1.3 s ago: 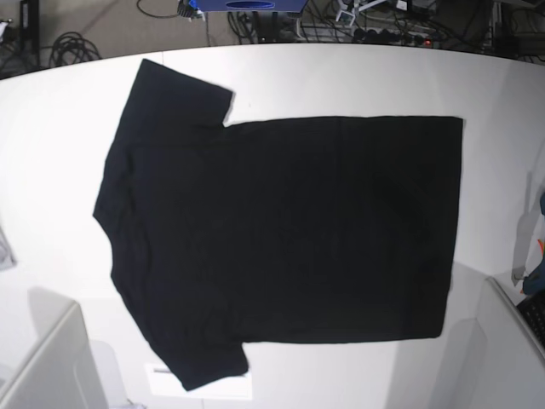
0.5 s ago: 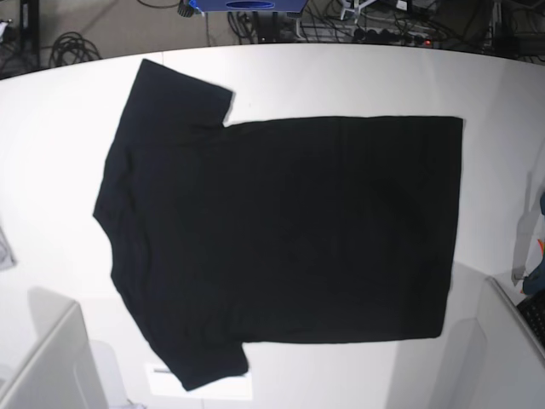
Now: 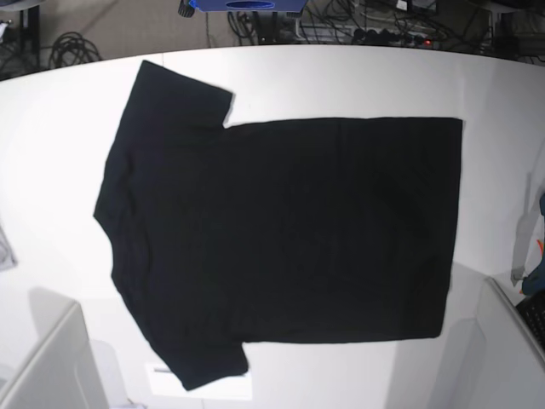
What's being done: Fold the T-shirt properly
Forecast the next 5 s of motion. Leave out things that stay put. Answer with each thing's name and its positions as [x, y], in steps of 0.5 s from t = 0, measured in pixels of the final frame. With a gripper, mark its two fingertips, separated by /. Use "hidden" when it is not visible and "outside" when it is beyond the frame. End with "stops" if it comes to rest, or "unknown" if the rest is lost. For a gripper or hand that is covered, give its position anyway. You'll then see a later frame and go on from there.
black T-shirt: [271, 228] [271, 228] [271, 228] [271, 228] [271, 228] [271, 228] [271, 228] [271, 228] [271, 228] [275, 208] [280, 194]
robot's left gripper: outside [428, 15]/[428, 15] [466, 61]/[466, 61] [478, 78]/[460, 80] [487, 76]/[467, 81] [485, 93]/[468, 100] [484, 112]/[468, 120] [475, 125]/[461, 135] [452, 141]/[443, 147] [446, 139]/[445, 139] [477, 114]/[476, 114]
robot's right gripper: outside [85, 27]/[84, 27] [108, 113]/[97, 109] [108, 117]/[96, 106] [134, 117]/[121, 109] [135, 117]/[124, 111] [135, 116]/[135, 116] [135, 116]/[135, 116] [135, 116]/[135, 116] [135, 110]/[134, 110] [126, 88]/[126, 87]

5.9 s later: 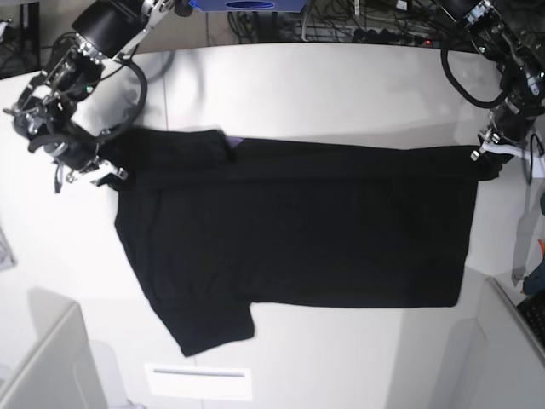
black T-shirt: [285, 230] [285, 231] [285, 231] [285, 231] [285, 231] [285, 231] [285, 231] [286, 211] [287, 179] [288, 156] [288, 154]
robot's left gripper: [486, 175]/[486, 175] [480, 189]/[479, 190] [473, 194]/[473, 194] [488, 193]/[462, 212] [495, 144]/[477, 169] [477, 169]/[466, 181] [474, 170]/[467, 178] [471, 173]/[470, 174] [482, 123]/[481, 124] [481, 89]/[479, 90] [481, 85]/[480, 86]
robot's right gripper: [124, 192]/[123, 192] [145, 216]/[144, 216] [144, 219]/[144, 219] [134, 217]/[122, 210] [99, 143]/[90, 133] [96, 141]/[88, 130] [115, 149]/[114, 133] [113, 144]/[113, 143] [98, 109]/[98, 108] [98, 82]/[98, 81] [94, 81]/[91, 63]

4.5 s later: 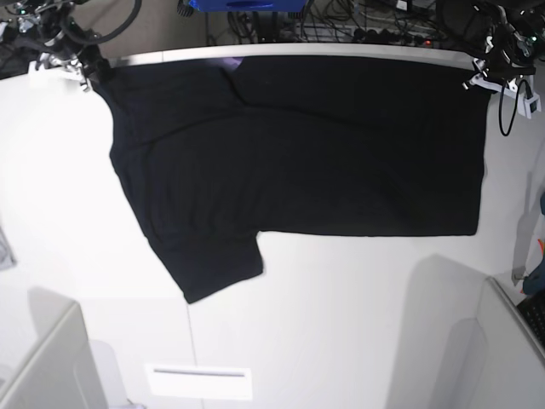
robot's left gripper: [481, 89]/[479, 90] [481, 85]/[480, 85] [521, 74]/[503, 90] outside outside [527, 119]/[527, 119] outside/[518, 161] [513, 217]/[485, 220] [488, 230]/[460, 233] [480, 234]/[466, 236] [479, 239]/[477, 239]
robot's right gripper: [98, 82]/[98, 81] [90, 80]/[88, 62] [95, 138]/[90, 121] [155, 268]/[137, 258] [162, 271]/[139, 262] [178, 267]/[158, 262] [169, 264]/[169, 264] [172, 276]/[172, 276] [172, 276]/[171, 275] [172, 276]/[171, 276] [169, 290]/[169, 290]

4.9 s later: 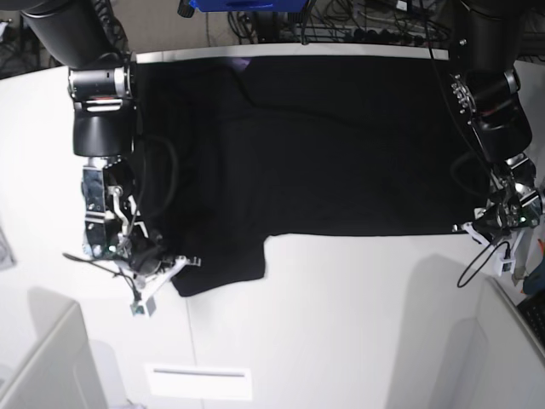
black T-shirt: [290, 153] [291, 148] [293, 139] [293, 122] [297, 117] [300, 116] [301, 116] [301, 116] [292, 126] [253, 170] [238, 184]
robot's left gripper: [476, 238]/[475, 238] [478, 218]/[477, 218] [486, 189]/[484, 189] [493, 149]/[492, 148] [494, 125]/[493, 125] [493, 121]/[491, 121] [502, 111]/[482, 105] [509, 99]/[509, 99] [476, 94]/[475, 94] [408, 160]/[407, 160] [393, 164]/[392, 164]
robot's right gripper: [172, 281]/[171, 281] [168, 270]/[168, 270] [140, 241]/[140, 241] [138, 185]/[137, 185] [145, 162]/[145, 162] [139, 139]/[139, 138] [149, 123]/[135, 117] [149, 138]/[149, 138] [151, 140]/[151, 140] [99, 172]/[99, 172] [83, 186]/[82, 186]

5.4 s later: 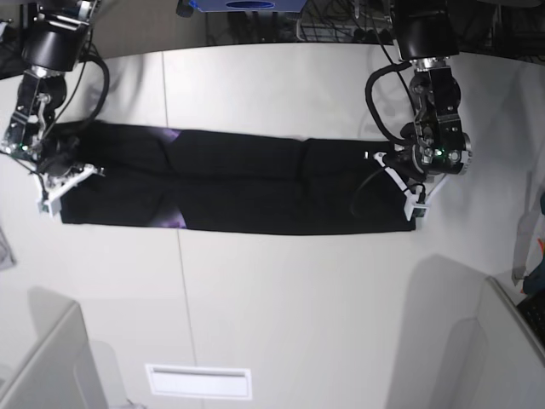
black T-shirt: [234, 181] [234, 181] [234, 181] [234, 181] [262, 175] [241, 175] [225, 175] stops
robot's left gripper: [393, 169]/[393, 169] [410, 185]/[410, 185] [459, 181]/[416, 181] [416, 184]/[384, 184] [438, 192]/[436, 192] [362, 175]/[359, 175] [299, 185]/[296, 185] [273, 182]/[271, 182] [269, 187]/[267, 186] [264, 179]/[261, 179] [260, 177]/[257, 177]
robot's right gripper: [84, 186]/[84, 186] [86, 210]/[86, 210] [110, 196]/[109, 196] [111, 195]/[111, 195] [112, 200]/[111, 200] [115, 199]/[115, 199] stops

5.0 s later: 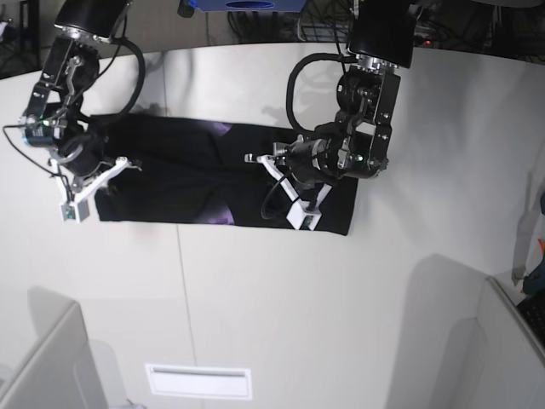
black T-shirt: [223, 175] [223, 175] [223, 175] [225, 175] [225, 175] [209, 174] [189, 176] [198, 180] [208, 179] [217, 179] [223, 176]
robot's left gripper: [260, 177]/[257, 177] [256, 182]/[241, 179] [239, 202]/[231, 199] [436, 186]/[436, 186] [385, 182]/[385, 182] [340, 186]/[339, 186] [275, 182]/[275, 182] [273, 184]/[273, 184] [273, 181]/[273, 181] [274, 178]/[274, 178] [283, 176]/[283, 176]
robot's right gripper: [116, 197]/[116, 197] [116, 197]/[116, 197] [99, 200]/[98, 199] [106, 182]/[88, 170] [120, 187]/[104, 175] [128, 178]/[126, 176] [112, 207]/[109, 205] [158, 209]/[154, 209] [196, 205]/[193, 204] [216, 204]/[213, 203] [234, 201]/[230, 200]

